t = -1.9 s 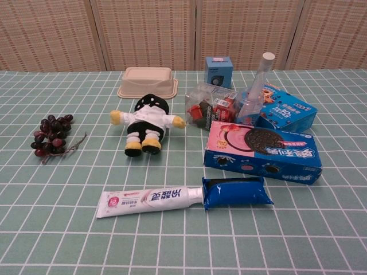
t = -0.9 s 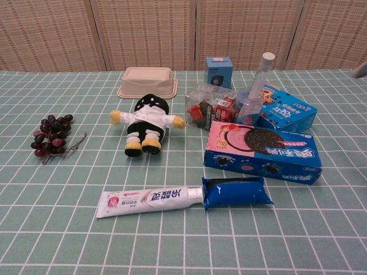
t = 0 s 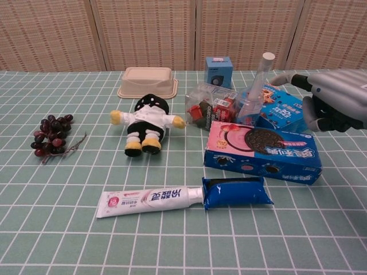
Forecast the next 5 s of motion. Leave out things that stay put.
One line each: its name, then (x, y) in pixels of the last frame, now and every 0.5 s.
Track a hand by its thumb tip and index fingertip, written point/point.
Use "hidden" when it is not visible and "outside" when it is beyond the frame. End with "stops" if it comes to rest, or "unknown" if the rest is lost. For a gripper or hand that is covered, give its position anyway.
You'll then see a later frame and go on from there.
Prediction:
clear test tube with white stopper: (255, 87) (251, 87) (247, 86) (250, 87) (251, 87) (251, 87) (253, 84) (252, 77) (246, 56) (236, 35) (233, 36)
five-fingered robot hand: (307, 99)/(271, 82) (294, 99)/(261, 83) (284, 98)/(252, 83) (291, 103)/(272, 60) (274, 99)/(264, 58) (255, 94)/(250, 73) (249, 88)/(249, 79) (249, 79)/(249, 71) (243, 52)/(243, 42) (239, 14)/(238, 4) (241, 12)/(240, 8)

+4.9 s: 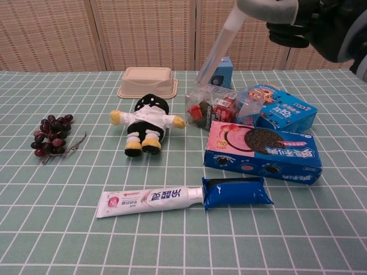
clear test tube with white stopper: (228, 33) (255, 51) (249, 47) (261, 54) (252, 54) (257, 62) (256, 65) (257, 68) (255, 65) (253, 69) (256, 74)
five-fingered robot hand: (239, 2)/(239, 0) (249, 53)/(247, 41) (250, 36)/(247, 26) (258, 54)/(255, 44) (255, 41)/(250, 32) (256, 55)/(252, 46) (254, 57)/(249, 49) (254, 63)/(250, 54) (250, 65)/(246, 55) (248, 71)/(244, 59) (251, 77)/(247, 64)

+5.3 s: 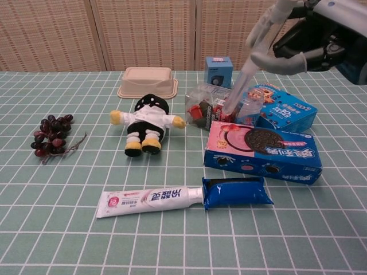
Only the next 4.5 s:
clear test tube with white stopper: (256, 56) (271, 21) (288, 33) (282, 44) (272, 54) (265, 74) (260, 85) (260, 89) stops
five-fingered robot hand: (252, 55)/(248, 44) (278, 1)/(276, 0) (294, 15)/(293, 5) (283, 32)/(283, 22) (270, 47)/(270, 38) (263, 70)/(263, 63) (257, 84)/(257, 65) (272, 91)/(271, 44) (296, 96)/(292, 34) outside

